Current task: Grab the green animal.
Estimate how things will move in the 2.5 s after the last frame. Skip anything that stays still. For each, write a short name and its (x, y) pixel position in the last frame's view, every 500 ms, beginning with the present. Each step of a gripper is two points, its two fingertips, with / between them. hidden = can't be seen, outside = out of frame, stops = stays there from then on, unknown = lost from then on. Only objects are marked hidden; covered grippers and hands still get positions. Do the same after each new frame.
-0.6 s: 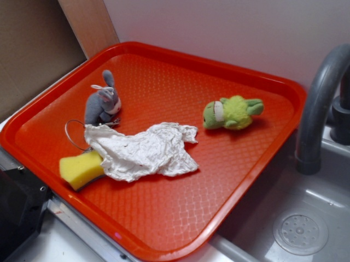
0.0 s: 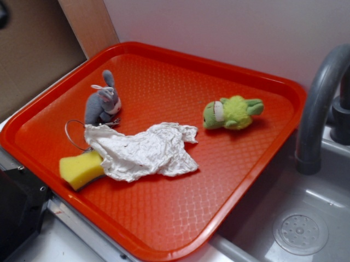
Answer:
robot's right gripper: outside/(7, 19) outside/(118, 25) (196, 40)/(201, 72) (225, 85)/(227, 114) (241, 110)/(239, 137) (235, 115)/(234, 135)

